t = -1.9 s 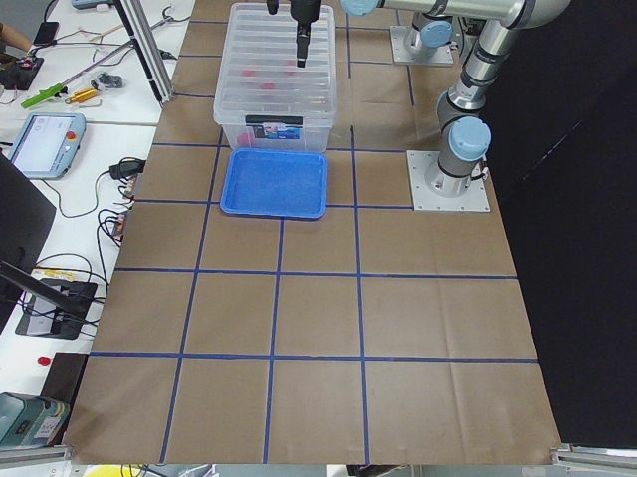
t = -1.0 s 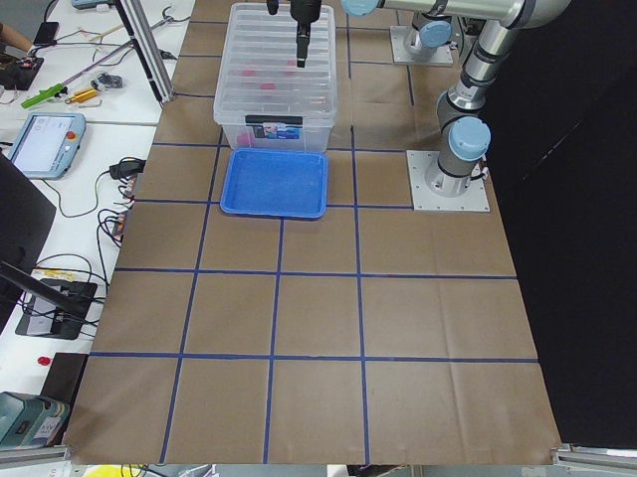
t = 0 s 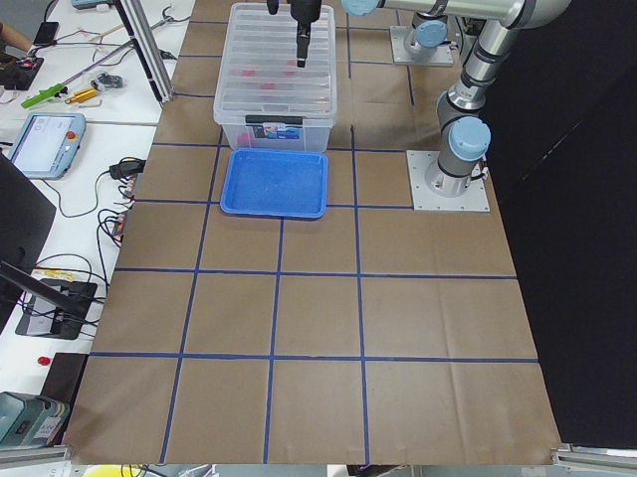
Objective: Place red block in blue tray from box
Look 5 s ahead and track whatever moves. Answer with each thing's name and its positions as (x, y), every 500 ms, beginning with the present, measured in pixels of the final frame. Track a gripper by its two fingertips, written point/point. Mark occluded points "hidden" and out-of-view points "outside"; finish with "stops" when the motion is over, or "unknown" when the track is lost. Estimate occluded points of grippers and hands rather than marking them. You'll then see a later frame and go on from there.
clear plastic box lid: (277, 57) (277, 56) (277, 51) (278, 44) (279, 35) (280, 25) (280, 20) stops
black two-finger gripper: (301, 67)/(303, 56) (301, 67)/(303, 56) (301, 67)/(303, 56) (301, 67)/(303, 56) (301, 67)/(303, 56) (299, 69)/(305, 57) (295, 75)/(315, 62) (287, 82)/(315, 73) (278, 90)/(308, 88) (273, 111)/(302, 109) (274, 124)/(297, 123)

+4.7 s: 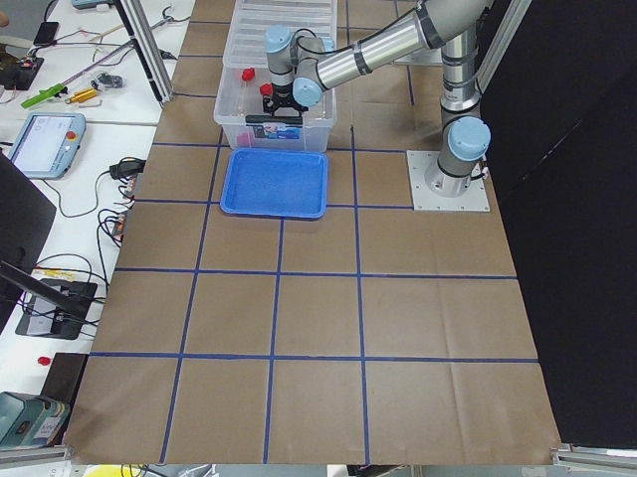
red block: hidden hidden hidden hidden (274, 104) (275, 132) (276, 160) (278, 178) (280, 184) stops
black two-finger gripper: (272, 122)/(301, 121) (276, 125)/(294, 125) (277, 123)/(288, 123) (272, 108)/(283, 108) (268, 105)/(280, 105) (269, 132)/(281, 132) (270, 160)/(282, 160) (273, 178)/(284, 178) (270, 178)/(289, 176) (266, 163)/(297, 159) (276, 133)/(307, 126)

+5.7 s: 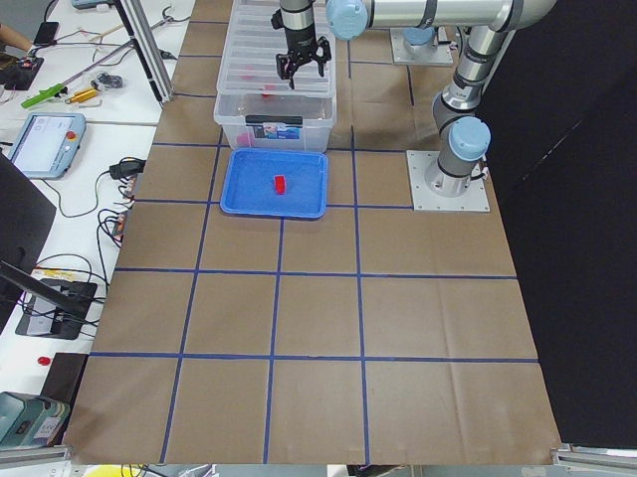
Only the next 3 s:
clear plastic box lid: (278, 40) (277, 46) (277, 52) (277, 57) stops
black two-finger gripper: (292, 88)/(322, 77) (299, 81)/(319, 69) (306, 74)/(316, 62) stops

